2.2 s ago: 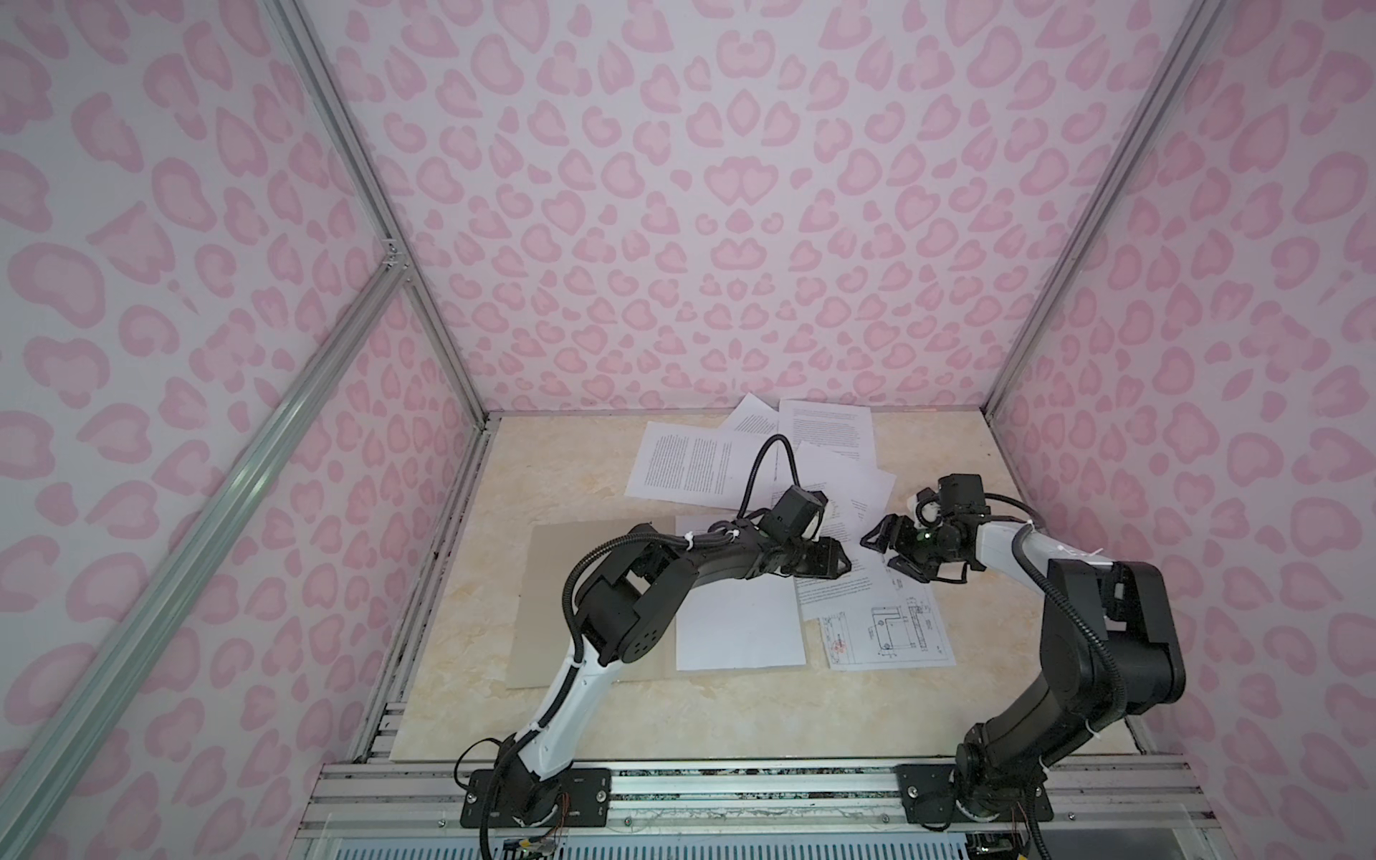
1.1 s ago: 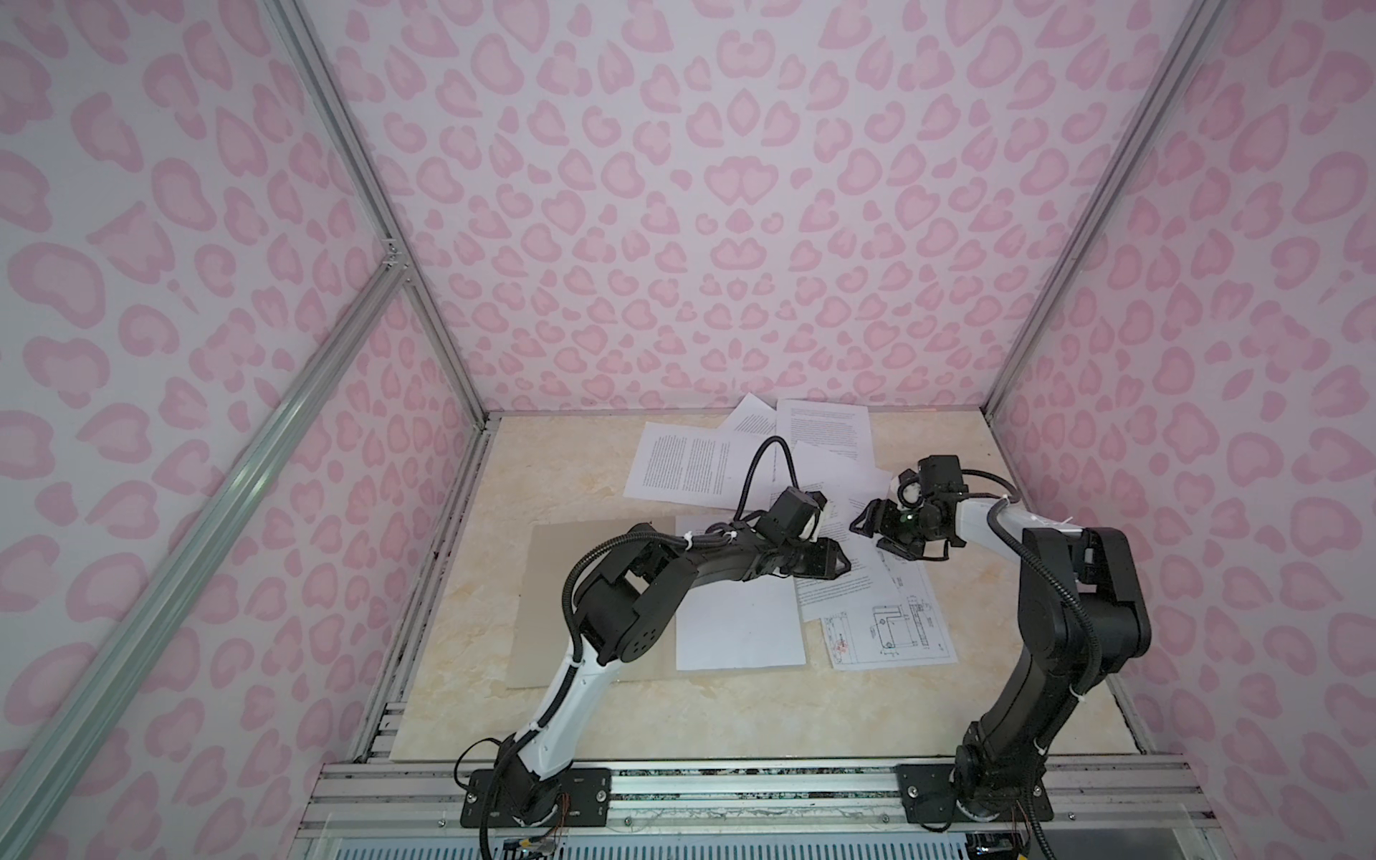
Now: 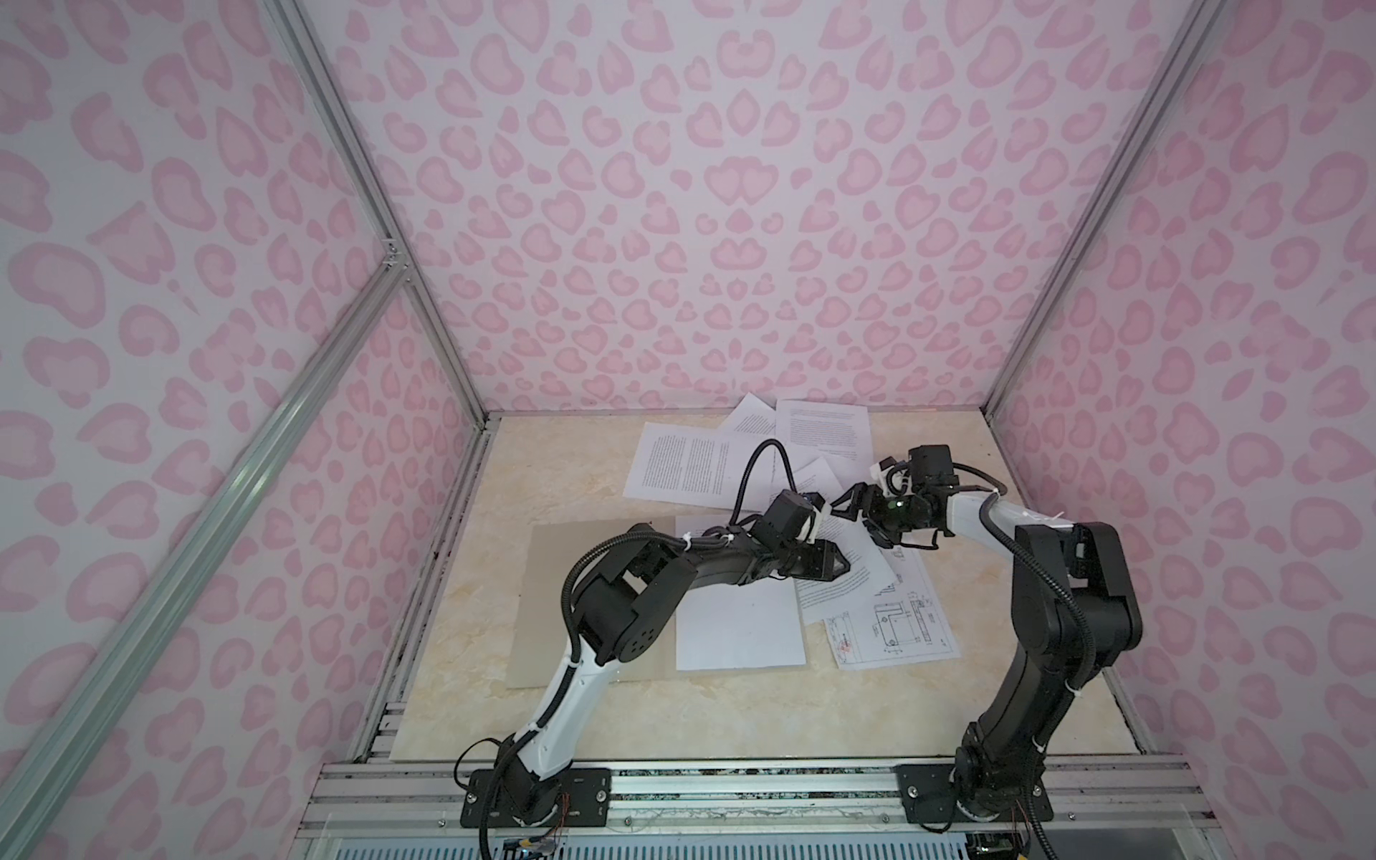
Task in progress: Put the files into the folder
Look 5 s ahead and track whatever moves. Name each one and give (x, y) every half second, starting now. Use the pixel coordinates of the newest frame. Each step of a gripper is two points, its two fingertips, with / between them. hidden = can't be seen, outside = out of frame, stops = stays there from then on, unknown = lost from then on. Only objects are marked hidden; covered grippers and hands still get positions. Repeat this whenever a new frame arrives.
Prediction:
printed text sheet: (839, 555) (839, 553) (839, 553) (837, 549) (835, 545) (844, 499) (810, 504) (775, 550) (759, 564) (748, 571) (742, 578)
robot's left gripper: (828, 571)/(847, 572) (826, 571)/(845, 572) (826, 571)/(845, 572) (825, 570)/(852, 573) (844, 551)/(876, 559) (783, 534)/(820, 552) (651, 567)/(706, 589) (608, 588)/(666, 607) (613, 602)/(670, 624) stops
robot's right gripper: (827, 509)/(848, 529) (824, 516)/(842, 526) (832, 517)/(843, 521) (839, 514)/(840, 514) (847, 504)/(848, 504) (861, 474)/(862, 474) (777, 466)/(778, 466) (800, 528)/(801, 528) (786, 549)/(788, 549) (780, 553)/(781, 553) (775, 562)/(776, 562)

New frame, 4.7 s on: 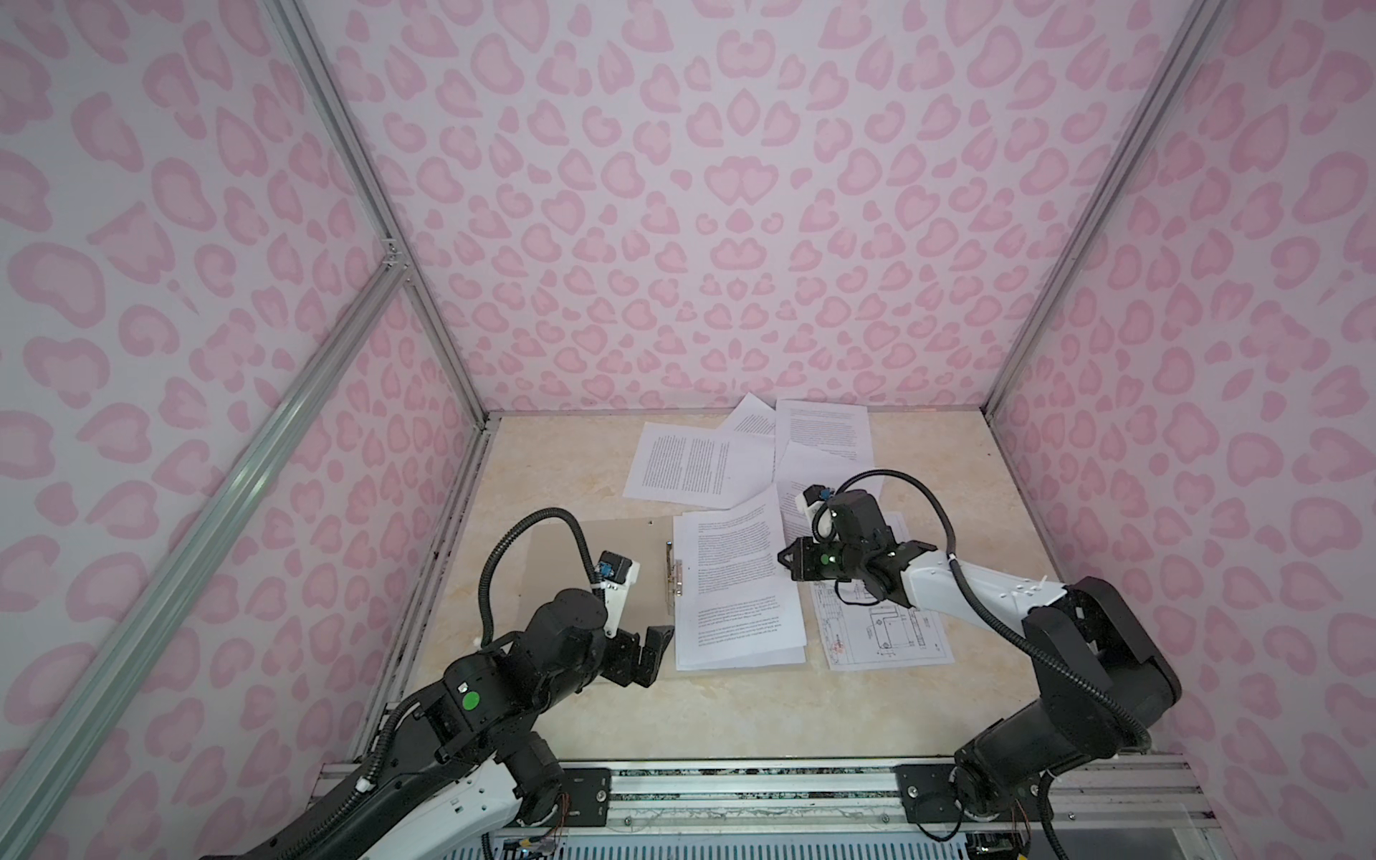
robot's left gripper: (616, 605)/(672, 629) (616, 606)/(672, 629) (616, 606)/(671, 629) (616, 605)/(671, 629) (715, 604)/(765, 627) (856, 624)/(900, 650) (850, 641)/(891, 666) (830, 630)/(868, 656) (821, 625)/(858, 650) stops
robot's right gripper: (778, 557)/(779, 557) (774, 563)/(775, 563) (772, 564)/(773, 564) (770, 564)/(796, 565) (894, 544)/(931, 565) (927, 554)/(962, 588) (916, 539)/(947, 571) (891, 496)/(920, 520) (869, 488)/(897, 508) (864, 517)/(891, 540) (872, 548)/(889, 567)

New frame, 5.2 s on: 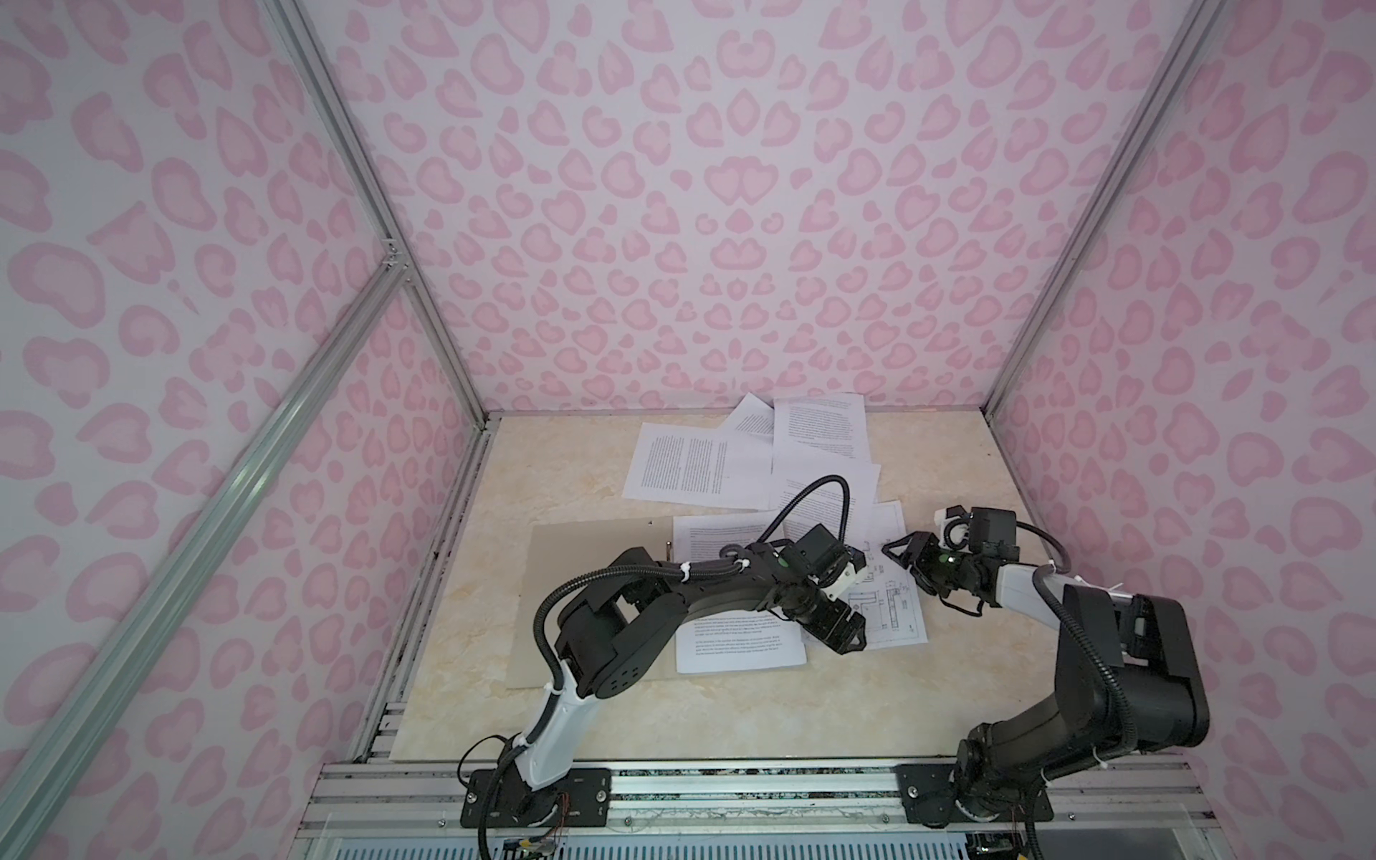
technical drawing sheet with red stamp: (858, 576) (856, 574) (884, 576) (925, 548) (864, 499) (794, 546) (760, 569) (748, 578) (740, 584) stops
robot's left gripper: (821, 625)/(858, 650) (821, 625)/(858, 649) (856, 616)/(897, 648) (806, 579)/(849, 625) (610, 584)/(670, 610) (574, 603)/(635, 621) (618, 616)/(673, 646) stops
robot's right gripper: (884, 548)/(898, 564) (890, 555)/(891, 555) (926, 549)/(927, 550) (956, 514)/(957, 515) (841, 472)/(843, 472) (817, 497)/(819, 498) (793, 544)/(794, 545) (780, 553)/(781, 553) (771, 555)/(772, 556) (768, 558)/(769, 558) (769, 545)/(803, 560)

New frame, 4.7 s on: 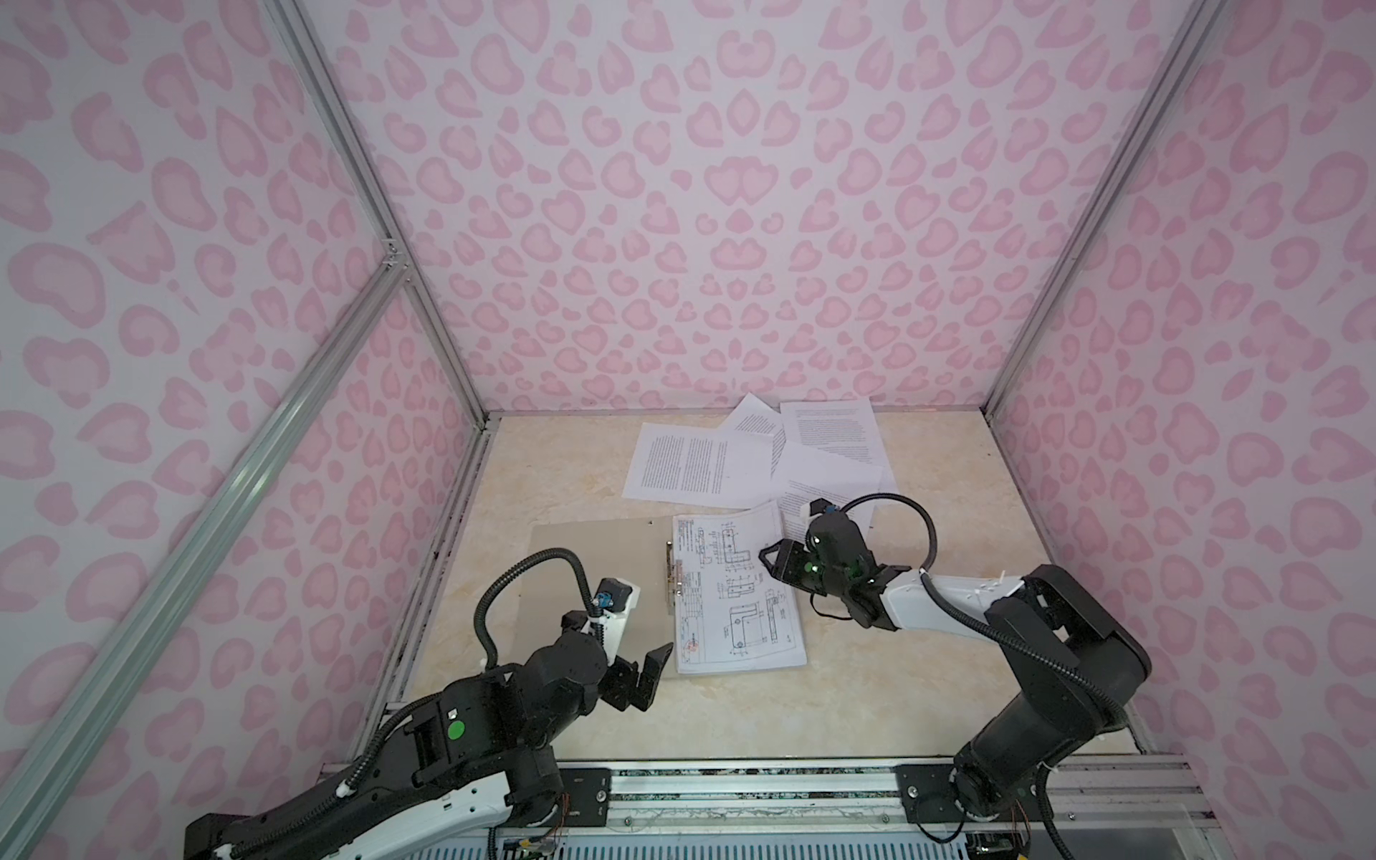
text sheet with wide blank margin: (823, 516) (823, 516) (823, 516) (823, 516) (822, 514) (819, 511) (817, 508) (817, 503) (821, 499) (843, 488) (864, 475)
robot's left gripper: (615, 614)/(671, 644) (619, 609)/(675, 638) (781, 581)/(831, 607) (828, 557)/(872, 572) (822, 555)/(863, 567) (823, 556)/(864, 568) (825, 554)/(865, 566) (825, 554)/(865, 567) (827, 553)/(867, 564) (840, 538)/(880, 552) (686, 561)/(736, 597)
robot's right gripper: (759, 554)/(777, 561) (806, 519)/(844, 537) (863, 478)/(896, 495) (858, 461)/(883, 476) (859, 452)/(884, 468) (854, 455)/(875, 473) (845, 471)/(863, 490) (848, 495)/(856, 504) (855, 490)/(856, 491) (880, 472)/(881, 473) (865, 448)/(867, 449)

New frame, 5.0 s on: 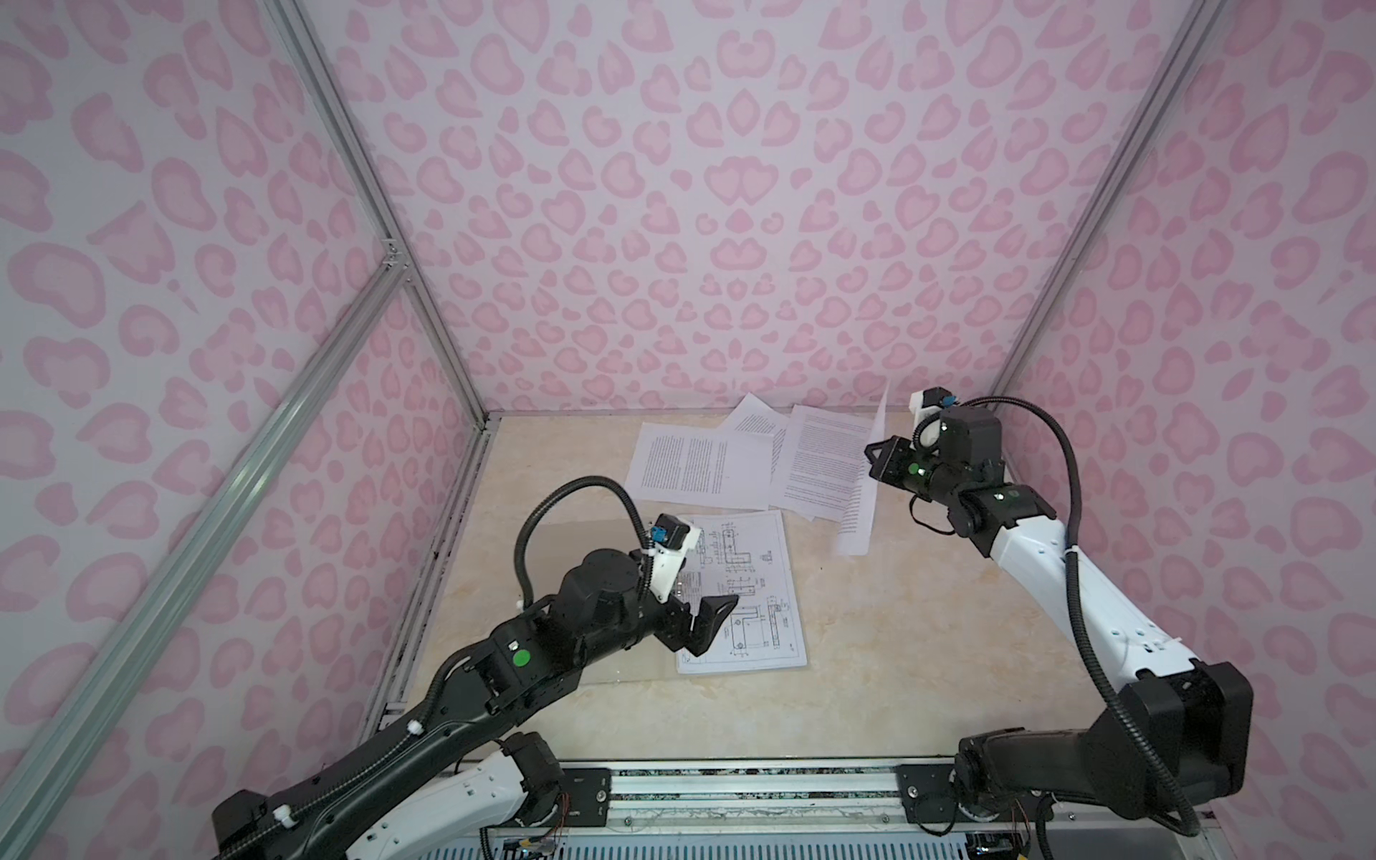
text sheet with wide blank margin: (864, 475) (770, 501) (759, 576) (740, 580) stops
robot's left gripper: (686, 561)/(736, 597) (588, 594)/(645, 614) (594, 602)/(651, 621) (627, 613)/(680, 640) (625, 612)/(678, 641) (625, 611)/(677, 640) (624, 611)/(677, 639) (623, 610)/(676, 638) (623, 577)/(680, 577) (647, 481)/(691, 463) (652, 464)/(689, 446)
robot's right gripper: (865, 448)/(867, 449) (794, 479)/(795, 479) (788, 555)/(790, 555) (772, 554)/(773, 554) (767, 557)/(768, 557) (768, 561)/(769, 561) (764, 568)/(768, 569) (769, 557)/(803, 567) (781, 490)/(815, 499) (762, 435)/(788, 442) (758, 434)/(780, 444)

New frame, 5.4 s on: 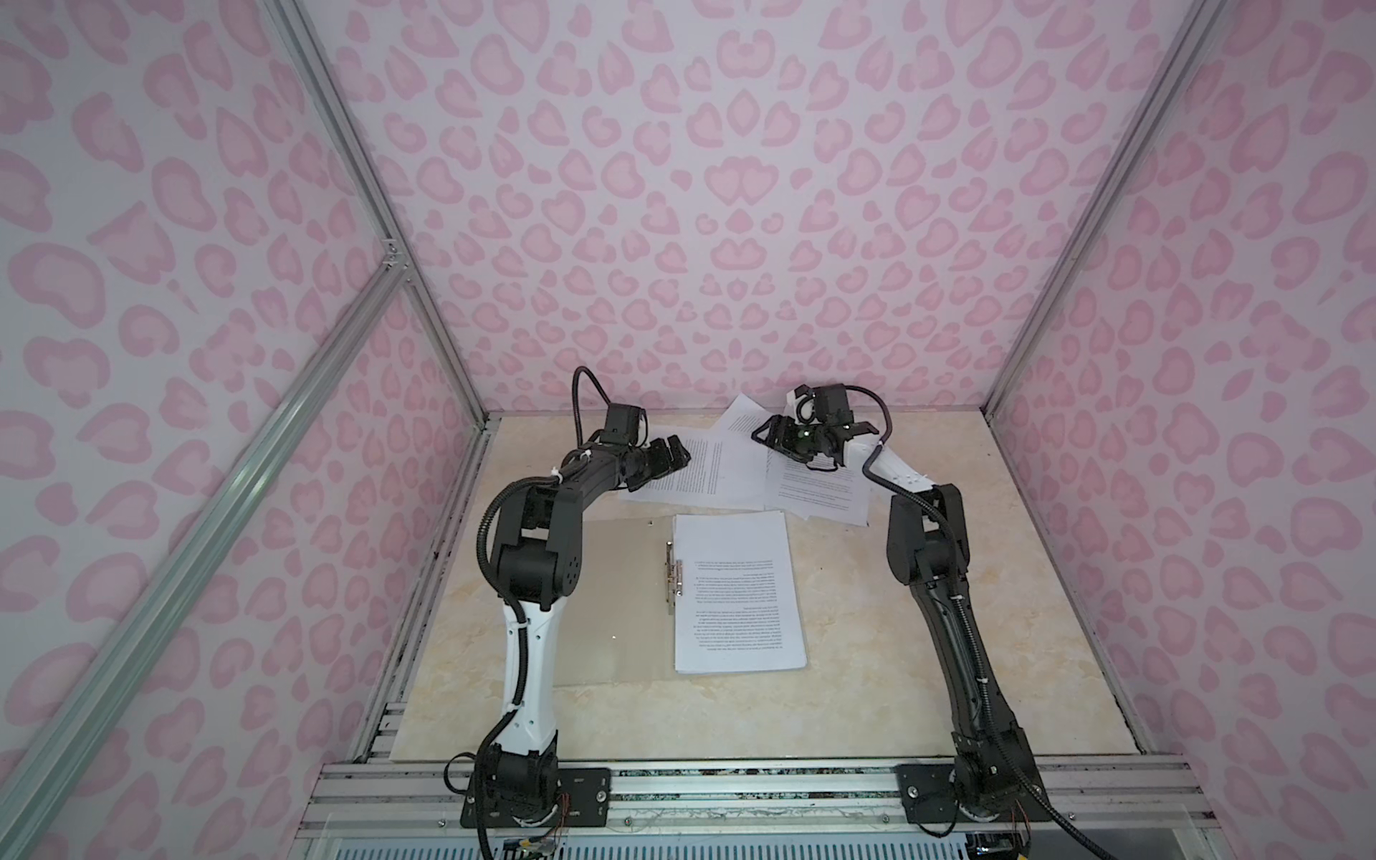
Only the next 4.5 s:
printed text sheet: (697, 464) (697, 460) (697, 460) (697, 458) (701, 449) (719, 433) (750, 451) (751, 509) (755, 547) (757, 570)
robot's left gripper: (655, 472)/(690, 455) (657, 470)/(692, 453) (657, 469)/(692, 453) (659, 469)/(693, 452) (663, 458)/(697, 440) (630, 431)/(672, 418) (583, 561)/(633, 559) (582, 594)/(632, 599) (588, 596)/(637, 603) (605, 594)/(651, 598)
robot's right gripper: (751, 434)/(772, 445) (741, 431)/(759, 444) (742, 435)/(758, 451) (747, 440)/(754, 448) (752, 430)/(753, 431) (761, 404)/(762, 404) (791, 443)/(792, 444) (803, 512)/(805, 513) (804, 567)/(809, 573) (803, 574)/(848, 603)

